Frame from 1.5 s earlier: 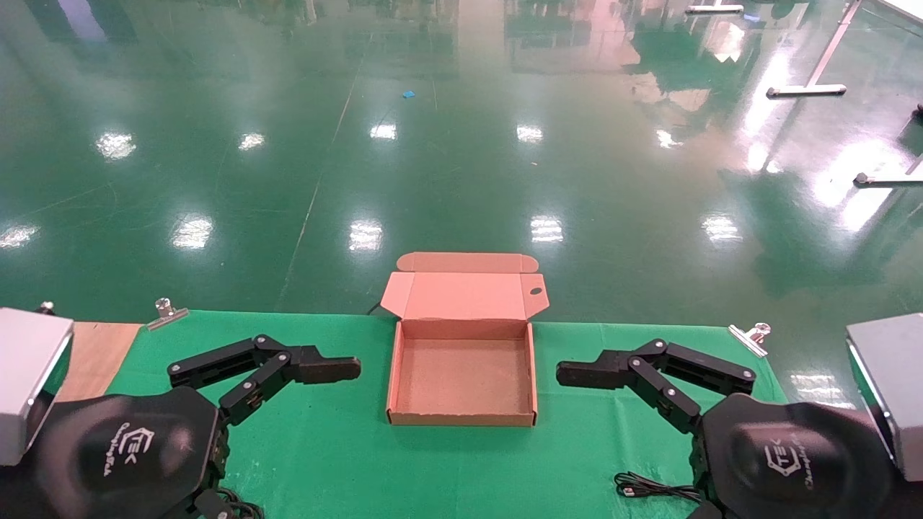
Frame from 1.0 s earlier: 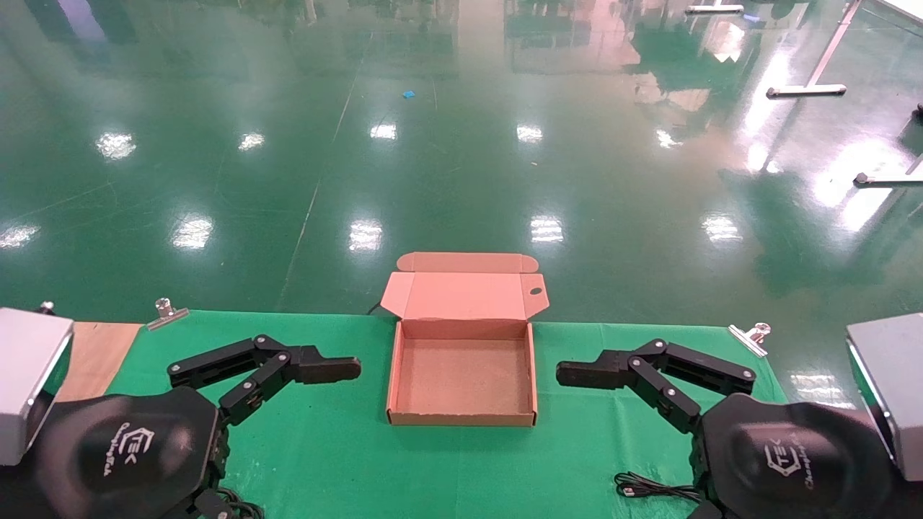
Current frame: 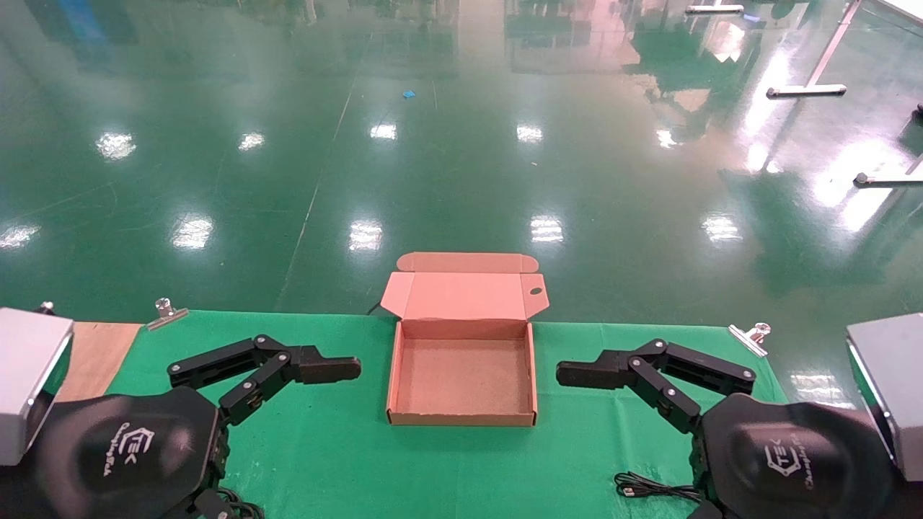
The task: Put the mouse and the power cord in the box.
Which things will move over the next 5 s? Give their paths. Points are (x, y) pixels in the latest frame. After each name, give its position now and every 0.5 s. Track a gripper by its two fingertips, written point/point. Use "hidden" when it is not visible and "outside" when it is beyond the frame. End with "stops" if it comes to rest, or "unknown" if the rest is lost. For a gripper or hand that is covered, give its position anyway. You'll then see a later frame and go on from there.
robot's left gripper: (342, 517)/(345, 385) (342, 517)/(345, 385) (342, 517)/(345, 385) outside/(347, 418) outside/(306, 502) outside/(248, 478) outside/(225, 460) (190, 508)/(217, 451) outside/(216, 462) outside/(215, 470) (198, 515)/(211, 488)
robot's right gripper: outside/(567, 412) outside/(567, 412) outside/(567, 412) outside/(557, 447) outside/(596, 515) outside/(631, 474) (644, 511)/(625, 450) outside/(640, 463) outside/(643, 465) outside/(640, 469) (647, 513)/(639, 486)

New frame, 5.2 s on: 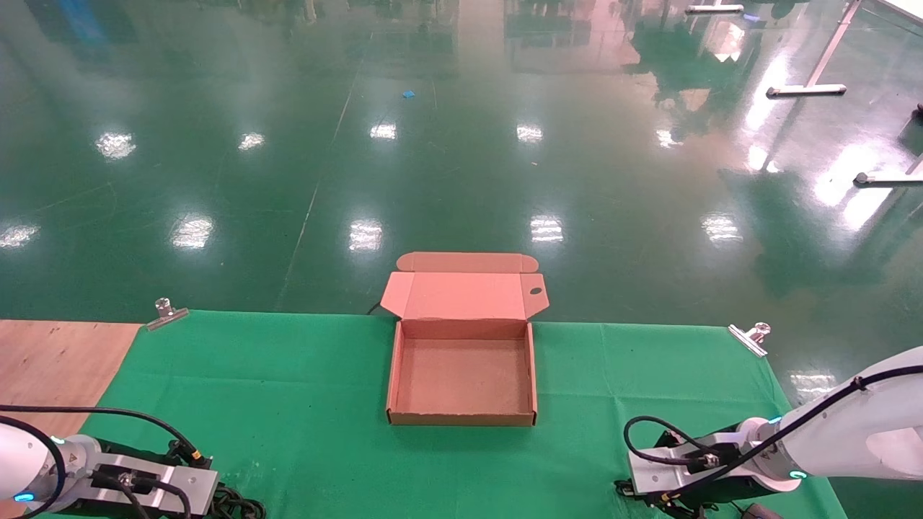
black bundled power cord: (221, 509) (226, 508) (262, 463) (319, 390) (377, 316) (421, 310) (457, 349) (472, 366) stops
black wired mouse: (737, 512) (731, 495) (688, 451) (621, 389) (553, 326) (550, 308) (589, 320) (581, 324) (542, 324) (489, 339) (438, 368)
robot's left gripper: (199, 514)/(208, 494) (205, 510)/(212, 494) (241, 466)/(248, 450) (335, 355)/(338, 341) (380, 295)/(382, 282) (430, 291)/(429, 279) (451, 350)/(451, 338) (461, 361)/(460, 347) (456, 366)/(454, 341) (380, 353)/(366, 309) (282, 366)/(256, 315)
robot's right gripper: (645, 510)/(640, 492) (642, 485)/(640, 478) (611, 404)/(609, 397) (528, 310)/(526, 304) (496, 287)/(495, 281) (523, 289)/(522, 282) (566, 305)/(564, 298) (569, 311)/(568, 304) (531, 310)/(530, 304) (458, 316)/(456, 310) (392, 335)/(390, 329)

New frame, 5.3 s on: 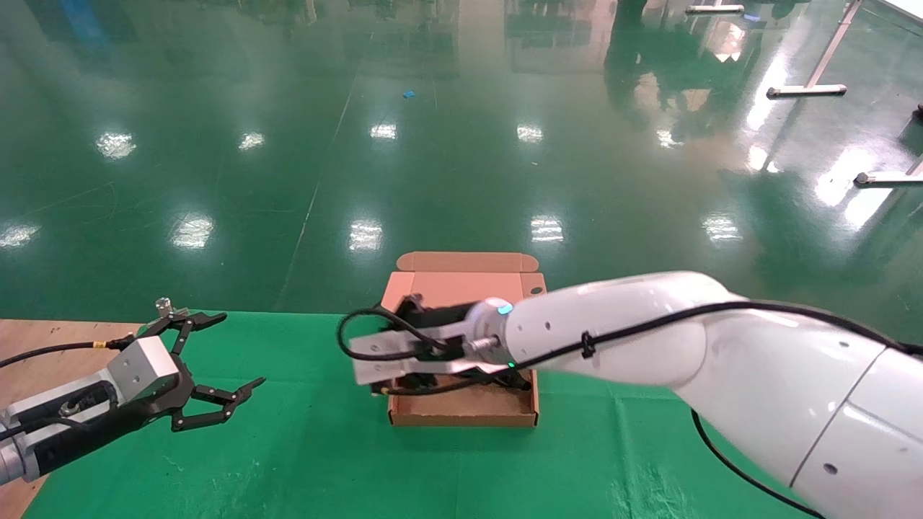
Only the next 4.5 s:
black wired mouse: (421, 378) (434, 388) (438, 394) stops
robot's left gripper: (261, 376)/(233, 325) (259, 376)/(231, 325) (259, 375)/(232, 325) (276, 365)/(247, 313) (308, 350)/(279, 291) (330, 363)/(306, 290) (342, 430)/(331, 329) outside/(346, 389) stops
robot's right gripper: (398, 355)/(396, 349) (438, 363)/(436, 357) (438, 367)/(436, 354) (438, 398)/(435, 365) (427, 449)/(437, 392) (436, 462)/(456, 392) (490, 481)/(506, 388) outside/(571, 416) outside/(571, 416) outside/(568, 413)

